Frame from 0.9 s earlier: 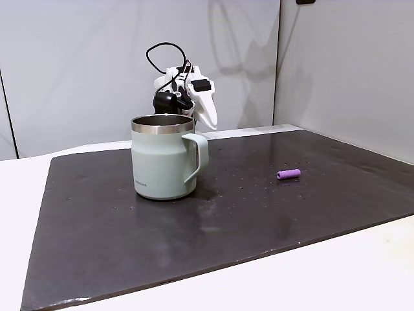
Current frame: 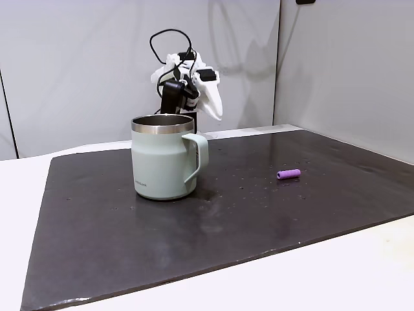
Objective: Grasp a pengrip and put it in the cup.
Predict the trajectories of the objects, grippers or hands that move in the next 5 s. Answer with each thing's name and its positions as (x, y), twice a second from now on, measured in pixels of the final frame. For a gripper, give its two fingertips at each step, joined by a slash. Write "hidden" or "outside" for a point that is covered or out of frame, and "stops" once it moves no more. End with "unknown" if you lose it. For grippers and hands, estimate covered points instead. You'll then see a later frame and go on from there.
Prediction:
purple pen grip: (289, 174) (289, 174) (289, 174) (289, 174) (289, 174) (288, 174) (287, 163) (289, 116) (272, 77) (215, 74) (179, 80)
white robot gripper: (221, 117)/(219, 120) (245, 78)/(244, 81) (277, 82)/(265, 91) (293, 128)/(279, 130) (290, 168)/(276, 162) (290, 178)/(279, 172) (286, 165)/(283, 161) (289, 117)/(284, 114) (271, 78)/(267, 76) (212, 74)/(212, 73) (175, 76)/(179, 78)

